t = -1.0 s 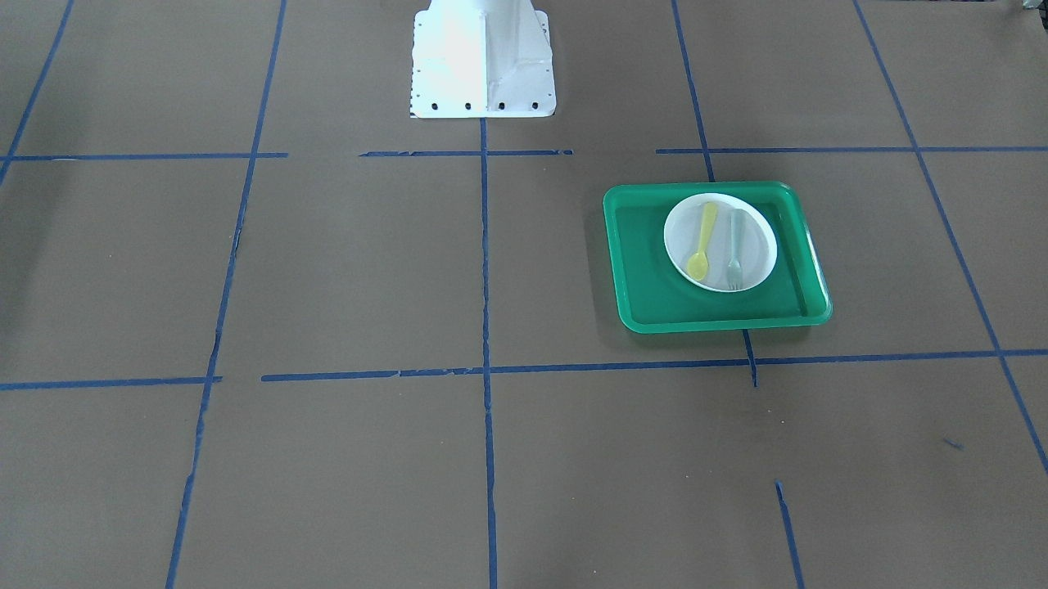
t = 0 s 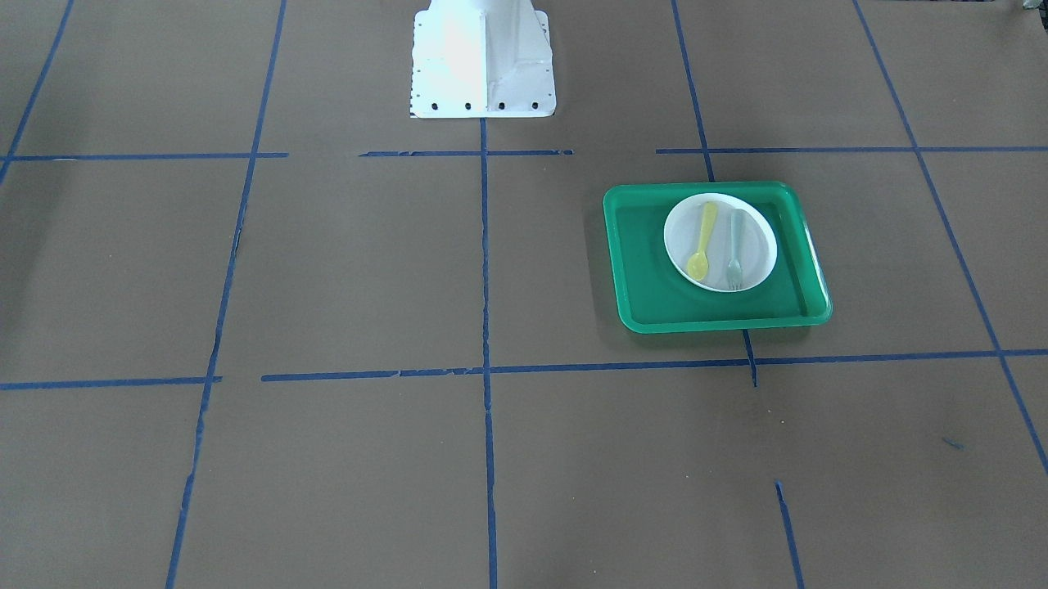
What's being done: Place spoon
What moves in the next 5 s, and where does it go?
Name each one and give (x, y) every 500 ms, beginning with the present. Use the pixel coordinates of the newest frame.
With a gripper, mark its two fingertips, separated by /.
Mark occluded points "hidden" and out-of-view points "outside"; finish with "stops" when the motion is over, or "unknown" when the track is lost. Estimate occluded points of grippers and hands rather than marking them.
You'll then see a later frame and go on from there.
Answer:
yellow plastic spoon: (702, 244) (702, 244) (702, 244) (702, 244) (702, 244) (702, 244) (703, 244) (704, 244) (702, 242) (687, 252) (663, 272)
robot's left gripper: outside outside (972, 281)/(907, 265) (822, 272)/(770, 258) (729, 248)/(685, 236) (719, 250)/(677, 238) (712, 252)/(687, 244) (713, 250)/(696, 245) (705, 247)/(697, 244) (691, 247)/(682, 245) (659, 274)/(650, 274)

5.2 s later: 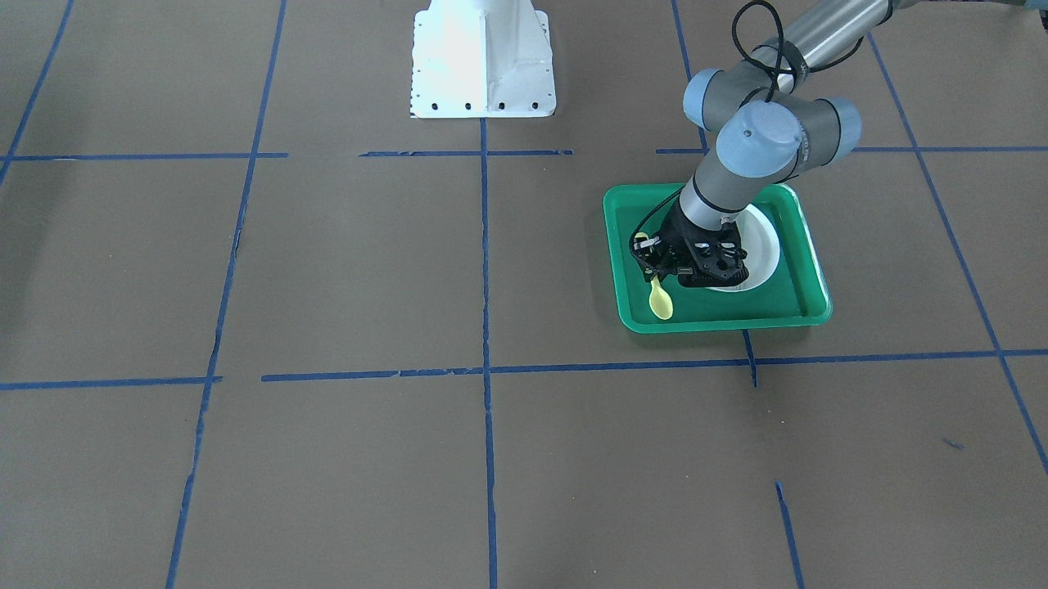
robot's left gripper: (655, 281)/(647, 281) (673, 278)/(641, 278) (816, 302)/(770, 300) (1041, 296)/(987, 289) outside outside outside outside stops

